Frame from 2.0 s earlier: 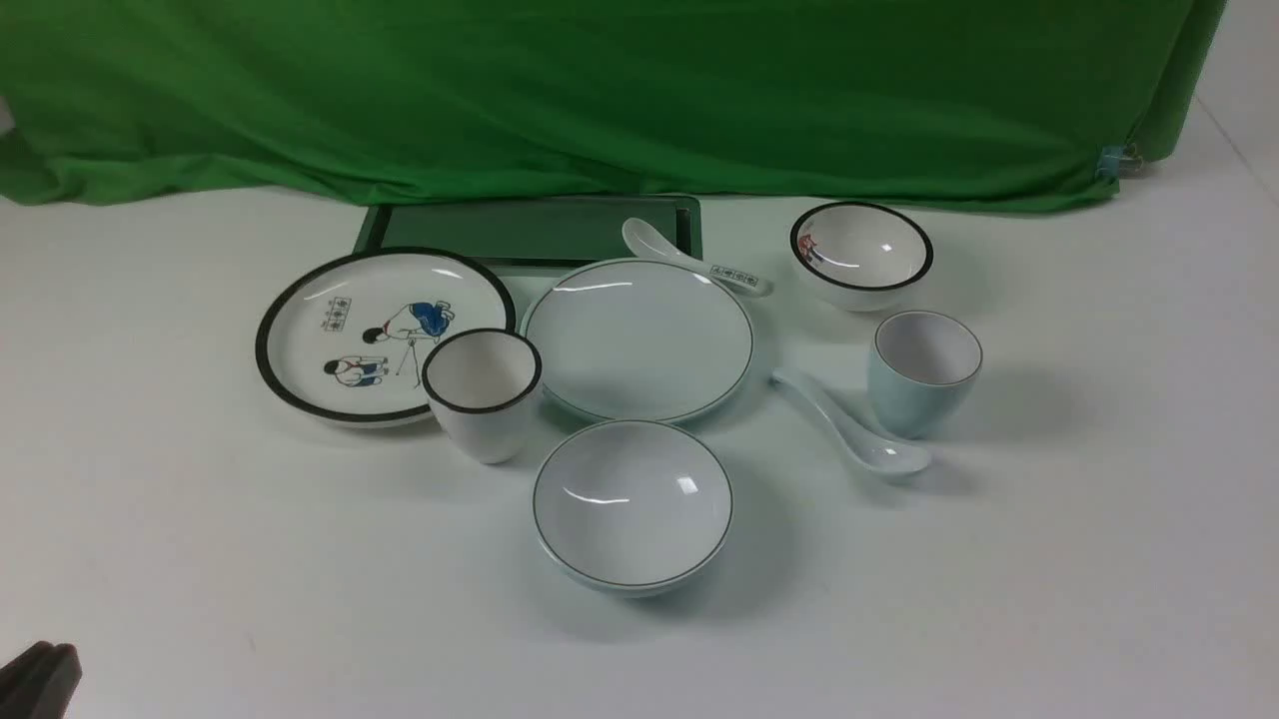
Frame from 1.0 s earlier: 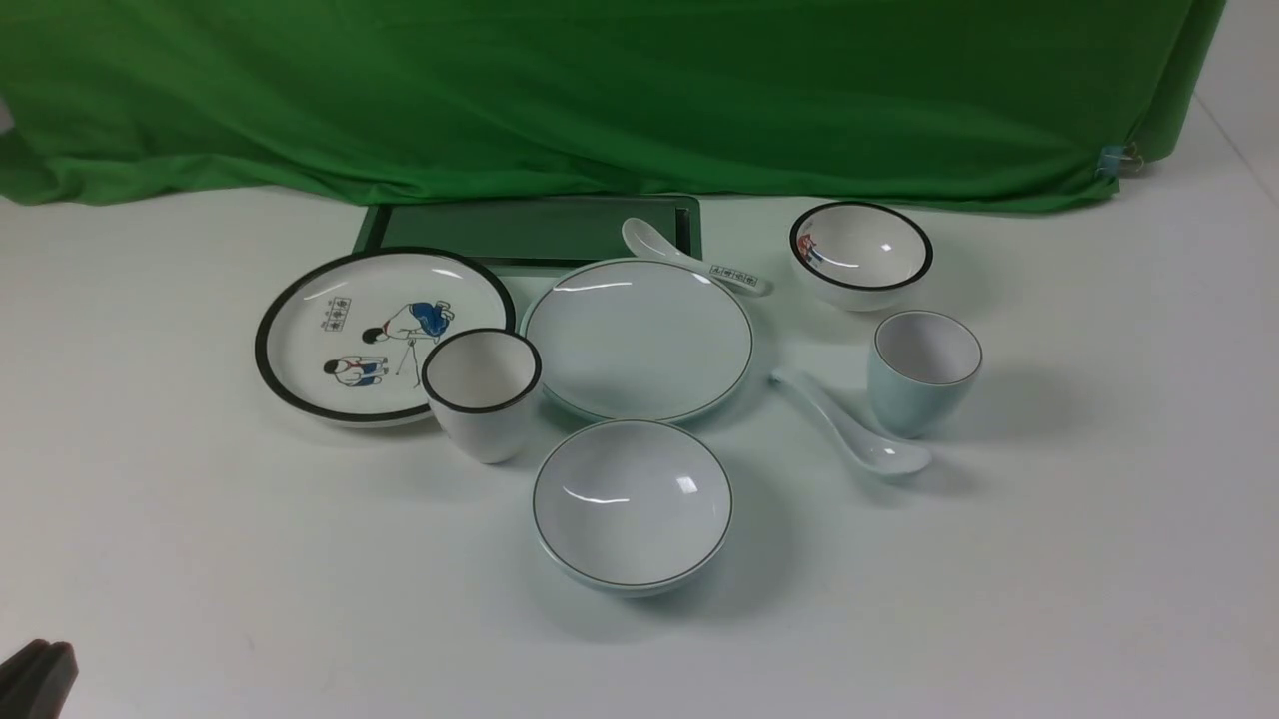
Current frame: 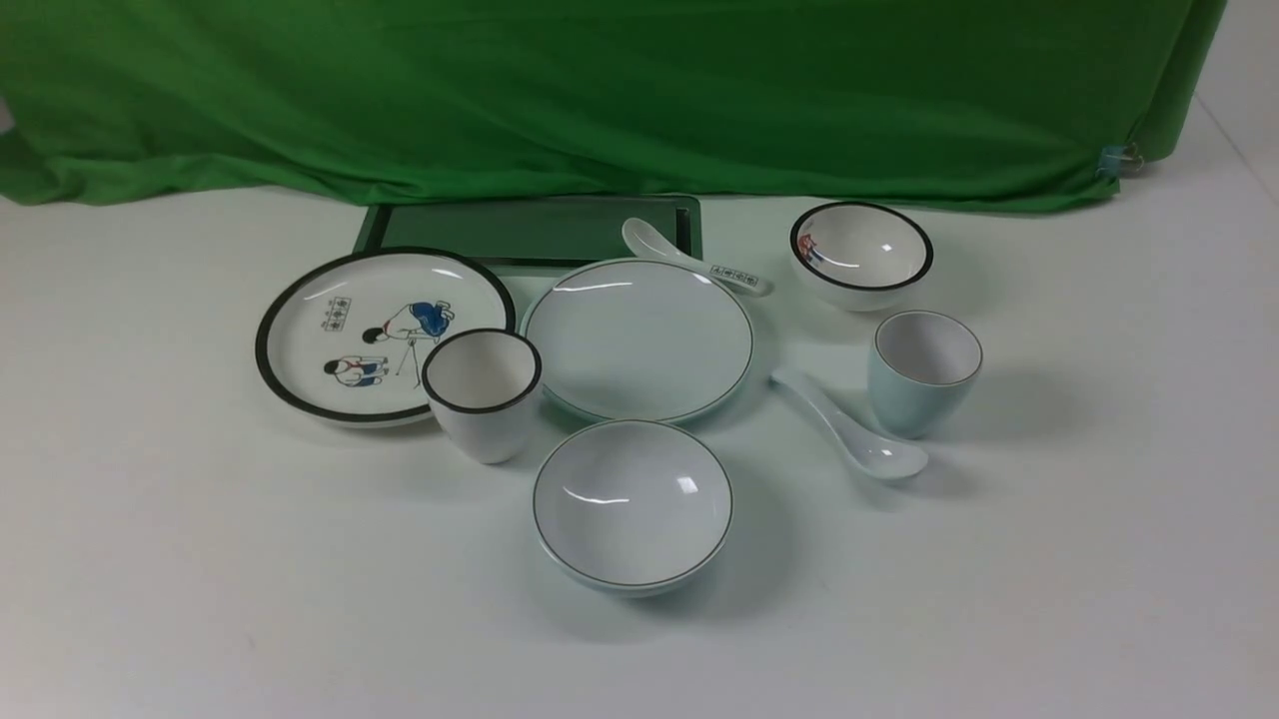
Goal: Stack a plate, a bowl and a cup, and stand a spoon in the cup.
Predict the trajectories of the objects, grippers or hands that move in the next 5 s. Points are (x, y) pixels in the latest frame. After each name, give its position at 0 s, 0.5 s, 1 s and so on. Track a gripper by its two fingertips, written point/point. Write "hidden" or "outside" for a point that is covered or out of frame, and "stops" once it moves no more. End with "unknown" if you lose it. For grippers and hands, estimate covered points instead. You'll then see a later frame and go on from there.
pale blue bowl: (632, 507) (632, 507) (632, 508) (652, 467) (707, 303) (666, 321) (649, 328) stops
pale blue cup: (923, 373) (923, 373) (923, 373) (923, 373) (923, 373) (923, 373) (917, 348) (907, 305) (733, 218) (654, 312) (645, 310)
robot's left gripper: outside (155, 304)/(155, 304) (480, 500)/(546, 523) (570, 494)/(583, 499) (610, 246)/(613, 247) (570, 296)/(584, 302) (472, 116)/(532, 143) (220, 102)/(235, 108) (136, 511)/(140, 513) (196, 478)/(200, 479) (220, 488)/(223, 489)
robot's right gripper: outside outside (1062, 522)/(1064, 520) (1058, 520)/(1065, 515) (1052, 512)/(1061, 506) (1033, 514)/(1076, 489) (976, 318)/(1028, 299) (953, 362)/(974, 355) (782, 192)/(791, 186) (682, 284)/(691, 278) (671, 283)/(681, 277)

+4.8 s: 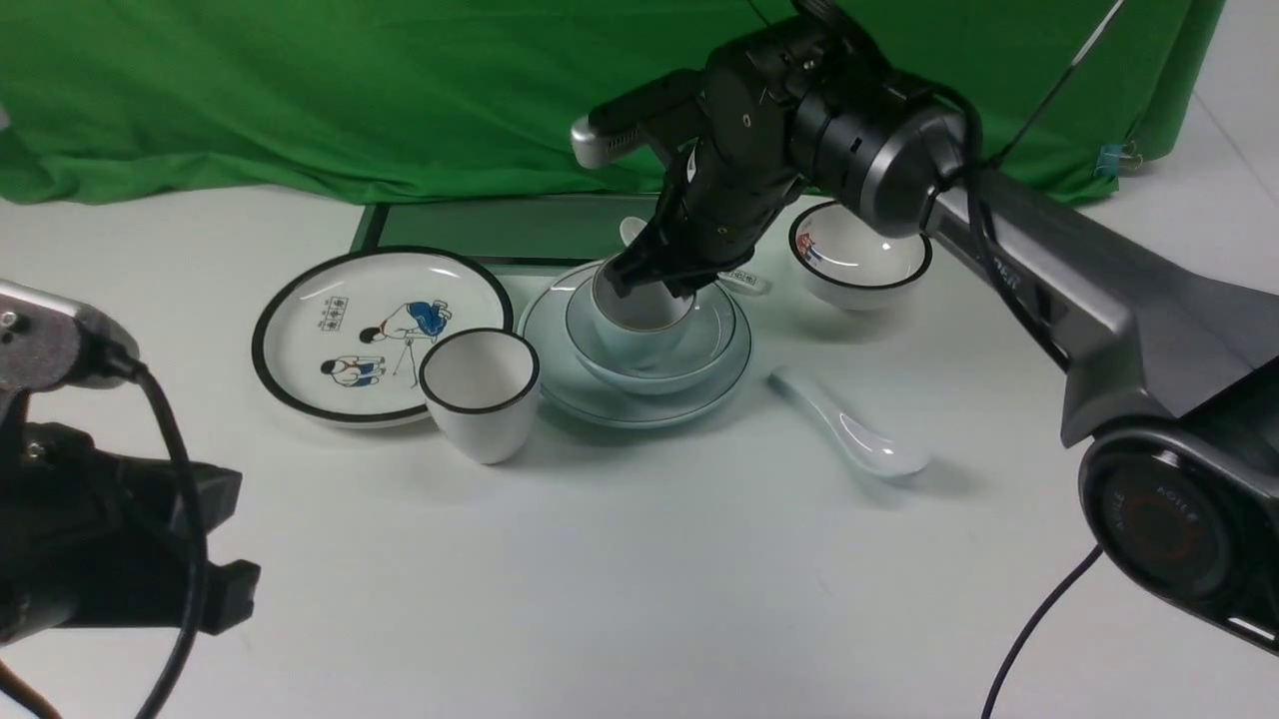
pale blue spoon: (853, 425) (853, 425) (853, 425) (861, 427) (618, 176) (618, 225) (618, 264) stops
robot's left gripper: (214, 486)/(218, 487) (220, 492)/(224, 493) (225, 501)/(230, 502) (226, 499)/(230, 501) (239, 474)/(243, 476) (231, 489)/(234, 490) (41, 438)/(46, 440) (12, 471)/(17, 474) stops
robot's right gripper: (672, 282)/(681, 277) (668, 274)/(712, 248) (812, 413)/(858, 382) (822, 427)/(842, 413) (569, 125)/(593, 108) (571, 217)/(599, 199) (756, 27)/(758, 24) (1138, 300)/(1141, 298) (1188, 582)/(1194, 576) (1186, 704)/(1188, 703) outside

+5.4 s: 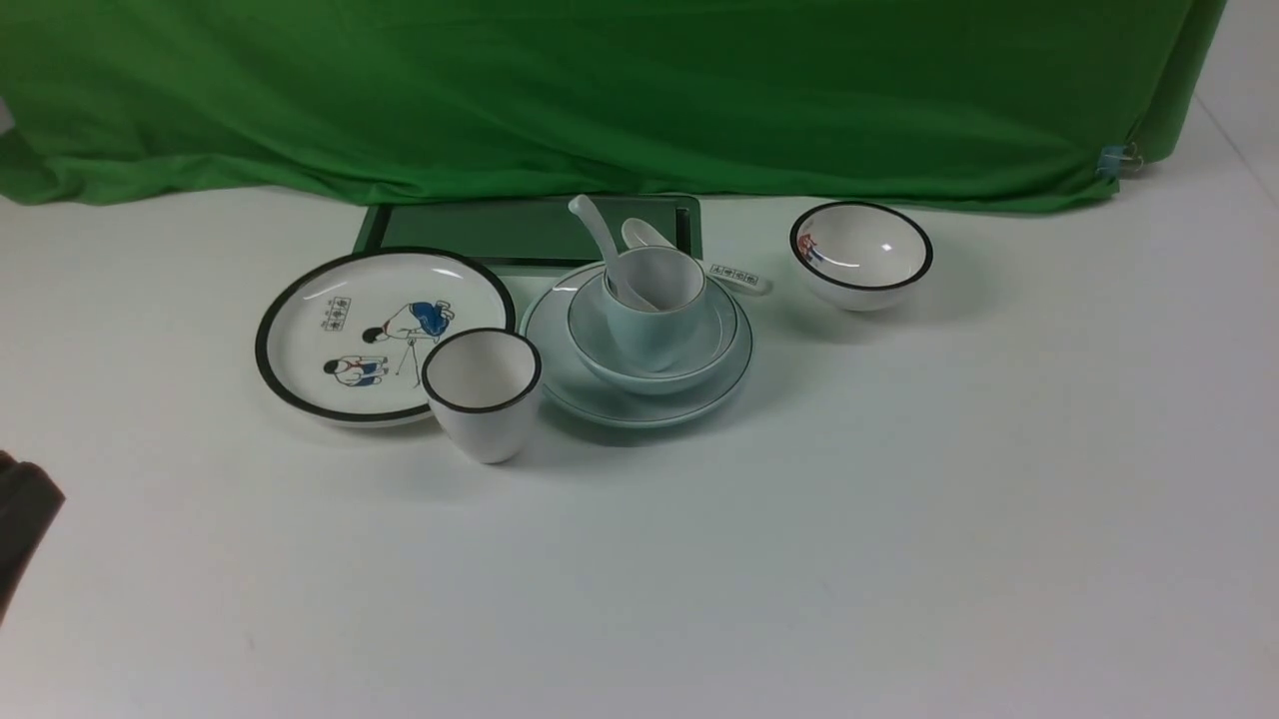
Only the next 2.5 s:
robot's left gripper: (19, 477)/(24, 479) (26, 530)/(31, 532) (68, 665)/(73, 666) stops

